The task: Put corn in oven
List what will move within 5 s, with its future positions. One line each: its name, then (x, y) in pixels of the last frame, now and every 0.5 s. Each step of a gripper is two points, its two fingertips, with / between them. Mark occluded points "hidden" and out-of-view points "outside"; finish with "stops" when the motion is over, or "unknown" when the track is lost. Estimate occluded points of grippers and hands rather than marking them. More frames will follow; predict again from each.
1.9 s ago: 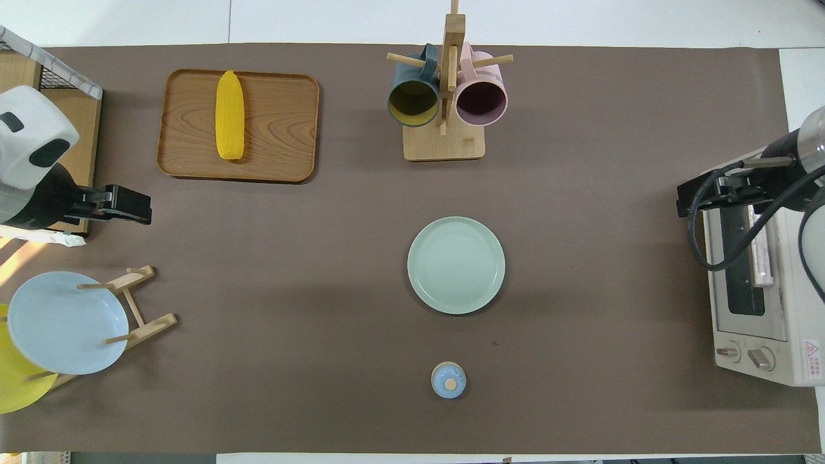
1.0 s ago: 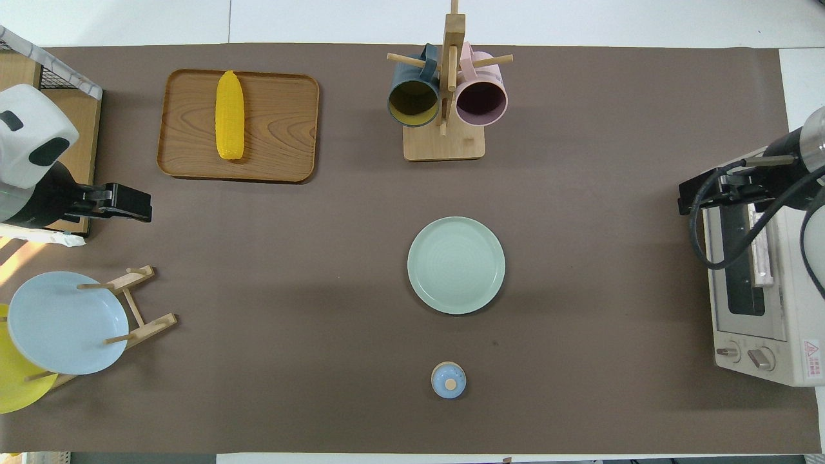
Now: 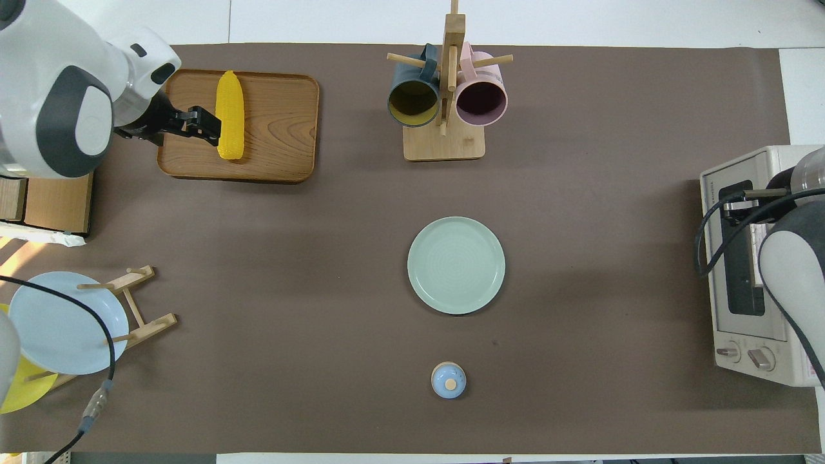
yellow corn cob: (229, 116) (229, 116) (229, 116) (229, 116) (228, 115) (233, 116) (300, 165) (388, 230) (427, 258) (455, 266) (456, 268)
toaster oven door with glass window: (742, 247) (742, 247) (740, 248) (726, 249) (709, 249) (674, 252) (670, 253) stops
robot's left gripper: (211, 137)/(160, 138) (233, 116)/(188, 113) (245, 118)/(202, 114) (248, 120)/(213, 116) (244, 123)/(219, 120) (243, 109)/(213, 110) (322, 171)/(288, 175) (413, 230)/(382, 235) (453, 252)/(424, 257) (472, 265)/(444, 269) (477, 263)/(432, 270)
robot's right gripper: (737, 218)/(736, 218) (759, 226)/(759, 226) (758, 231)/(757, 231) (718, 232)/(717, 232) (662, 236)/(661, 236) (626, 239)/(625, 239) (623, 239)/(622, 239) (619, 243)/(618, 243) (602, 246)/(602, 246) (606, 233)/(605, 233) (643, 229)/(622, 229)

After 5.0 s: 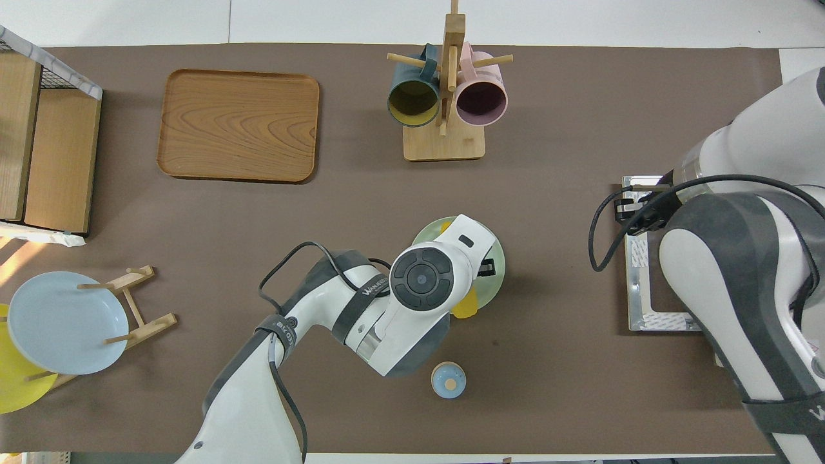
yellow corn cob: (456, 268) (456, 264) (456, 264) (456, 264) (456, 264) (456, 264) (456, 265) (479, 249) (508, 234) hidden hidden
pale green plate: (456, 264) (456, 264) (456, 264) (456, 264) (456, 264) (456, 264) (456, 265) (472, 252) (507, 236) hidden hidden
robot's left gripper: (477, 263)/(432, 270) (423, 227)/(374, 236) (304, 175)/(250, 184) (208, 166)/(150, 170) (164, 190)/(103, 191) (166, 215)/(103, 215) (160, 207)/(96, 206) (157, 210)/(94, 208) stops
robot's right gripper: (643, 229)/(622, 229) (668, 231)/(609, 229) (561, 231)/(503, 234) (447, 254)/(393, 257) (417, 275)/(382, 281) (424, 279)/(398, 286) (413, 280)/(412, 281) (430, 268)/(428, 269) (482, 243)/(481, 244) (590, 230)/(588, 230) (660, 238)/(659, 238)

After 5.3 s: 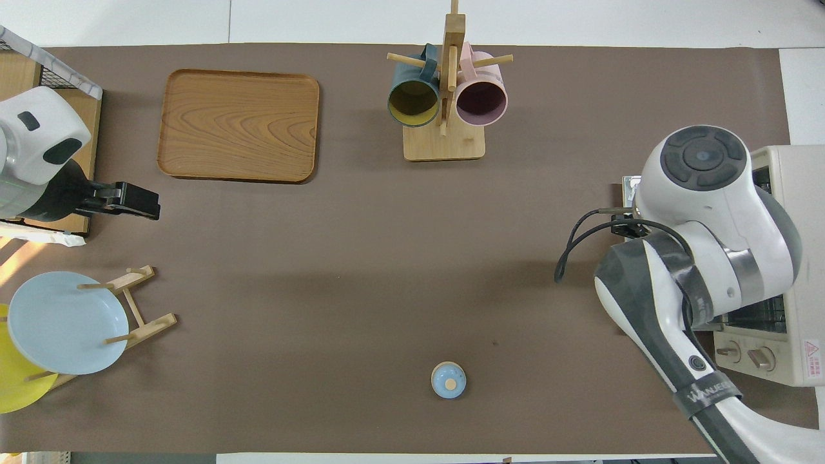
toaster oven door with glass window: (668, 253) (668, 253) (668, 253) (668, 253) (668, 253) (668, 253) (668, 253) (668, 253) (673, 252) (707, 249) (742, 247)
robot's right gripper: (678, 242)/(676, 242) (698, 249)/(697, 249) (697, 254)/(694, 254) (705, 254)/(684, 254) (685, 242)/(668, 243) (622, 241)/(621, 241) (610, 250)/(609, 250) (612, 255)/(612, 255) (622, 253)/(622, 253) (692, 239)/(692, 239) (756, 236)/(755, 237)

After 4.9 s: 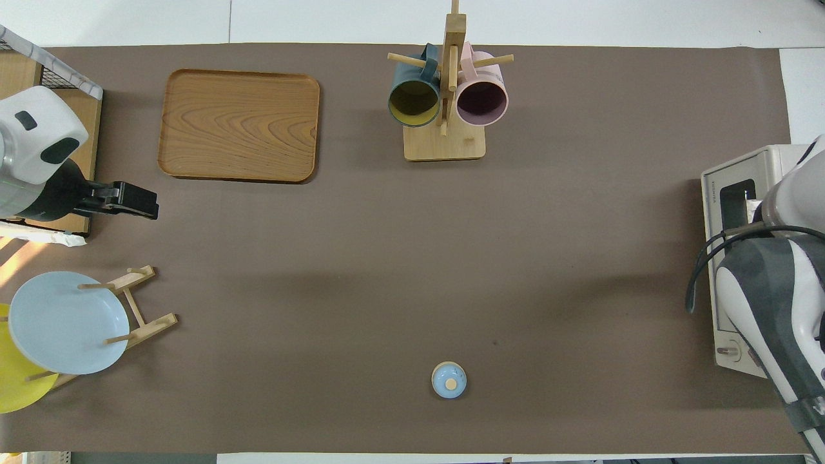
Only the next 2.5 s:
robot's right gripper: (756, 236)/(755, 237) (751, 231)/(750, 231) (714, 225)/(705, 226) (727, 216)/(689, 221) (751, 209)/(683, 217) (756, 208)/(688, 216)

